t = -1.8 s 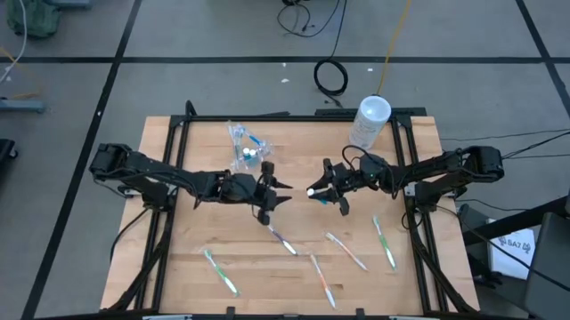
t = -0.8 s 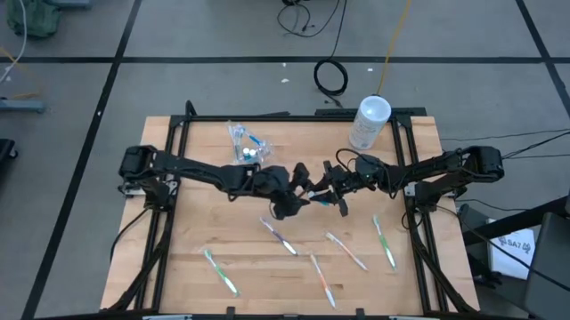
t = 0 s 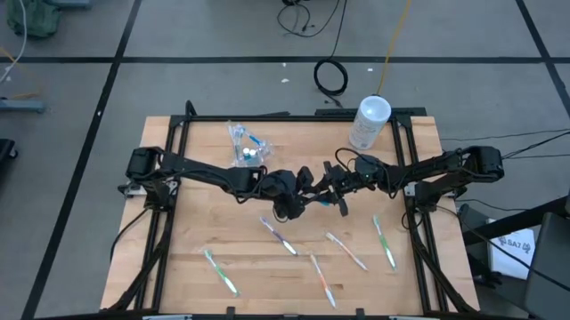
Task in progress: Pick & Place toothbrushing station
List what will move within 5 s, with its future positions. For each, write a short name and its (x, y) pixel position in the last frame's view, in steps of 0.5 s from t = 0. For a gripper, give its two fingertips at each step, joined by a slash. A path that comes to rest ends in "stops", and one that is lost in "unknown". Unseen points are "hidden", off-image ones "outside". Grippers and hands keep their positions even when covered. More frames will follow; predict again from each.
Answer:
teal toothpaste tube: (319, 198) (318, 197) (318, 196) (318, 196) (316, 194) (313, 193) (302, 193) (296, 193) hidden hidden hidden
robot's left gripper: (317, 191)/(311, 199) (318, 192)/(311, 199) (318, 190)/(314, 194) (319, 189)/(315, 192) (319, 188)/(315, 191) (318, 189)/(314, 192) (306, 195)/(302, 198) (285, 183)/(283, 188) (249, 160)/(249, 167) (244, 140)/(246, 145) (241, 140)/(243, 145)

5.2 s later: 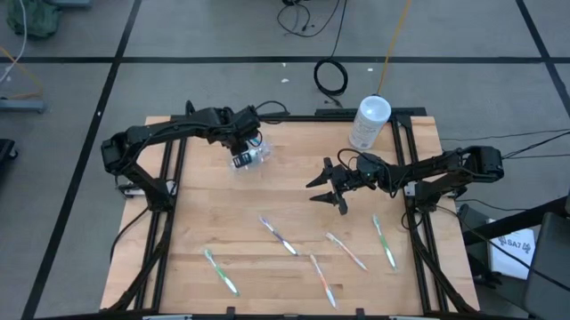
robot's left gripper: (241, 142)/(243, 147) (242, 144)/(244, 149) (241, 144)/(243, 150) (244, 146)/(245, 155) (240, 137)/(241, 145) (235, 153)/(236, 159) (250, 194)/(250, 197) (258, 208)/(258, 211) (266, 207)/(266, 217) (269, 206)/(267, 217) (273, 215)/(270, 225)
robot's right gripper: (309, 198)/(306, 187) (309, 198)/(306, 187) (309, 198)/(306, 187) (309, 198)/(306, 187) (309, 198)/(306, 187) (309, 199)/(306, 188) (307, 197)/(305, 185) (307, 197)/(305, 185) (307, 197)/(305, 185) (307, 194)/(305, 182) (307, 187)/(307, 176)

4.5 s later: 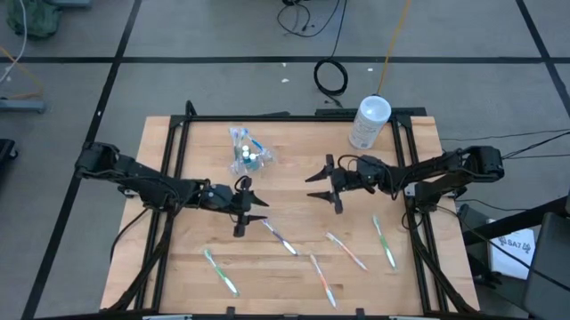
purple and white toothbrush: (279, 236) (279, 236) (280, 232) (281, 228) (282, 224) (278, 214) (265, 188) (255, 162) hidden hidden hidden
robot's left gripper: (269, 206)/(267, 217) (273, 215)/(270, 225) (270, 218)/(267, 228) (265, 217)/(262, 226) (264, 220)/(263, 223) (266, 214)/(265, 217) (252, 181)/(251, 183) (241, 136)/(238, 137) (241, 127)/(237, 128) (253, 131)/(249, 132) (264, 134)/(261, 135)

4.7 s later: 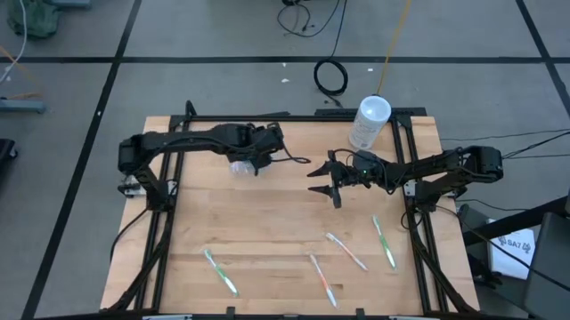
robot's left gripper: (261, 132)/(258, 133) (265, 134)/(260, 136) (267, 131)/(258, 135) (258, 122)/(253, 130) (250, 118)/(251, 122) (250, 128)/(251, 128) (254, 131)/(254, 131) (246, 114)/(246, 114) (253, 120)/(253, 120) (258, 125)/(258, 125) (256, 120)/(257, 121)

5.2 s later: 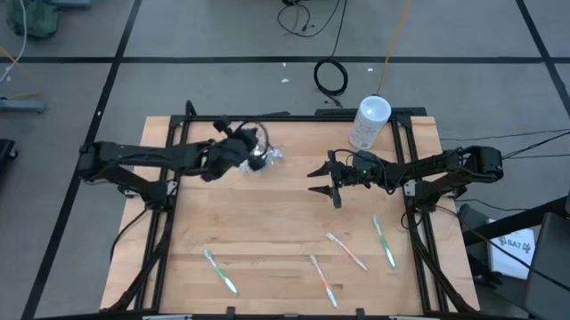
green and white toothbrush: (221, 273) (221, 273) (221, 273) (220, 272) (218, 271) (222, 261) (244, 256) (259, 226) (252, 182) (244, 163) (234, 150)
robot's left gripper: (256, 125)/(257, 126) (250, 180)/(251, 184) (236, 235)/(232, 245) (214, 250)/(210, 260) (207, 249)/(203, 258) (208, 250)/(207, 252) (229, 249)/(229, 250) (244, 211)/(243, 212) (241, 168)/(240, 168) (236, 149)/(235, 149) (229, 137)/(228, 137)

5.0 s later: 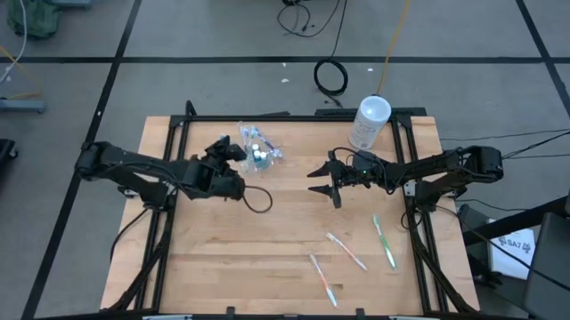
robot's left gripper: (229, 137)/(228, 137) (224, 132)/(223, 133) (224, 133)/(222, 133) (233, 136)/(231, 137) (237, 142)/(234, 143) (241, 142)/(232, 145) (234, 138)/(230, 144) (209, 145)/(215, 154) (241, 187)/(241, 197) (245, 190)/(244, 201) (245, 189)/(245, 200)
robot's right gripper: (308, 188)/(307, 177) (308, 188)/(307, 177) (308, 188)/(307, 177) (308, 188)/(307, 177) (308, 188)/(307, 177) (308, 188)/(307, 177) (308, 188)/(307, 177) (308, 188)/(307, 177) (305, 180)/(306, 169) (299, 205)/(299, 193) (336, 218)/(341, 209)

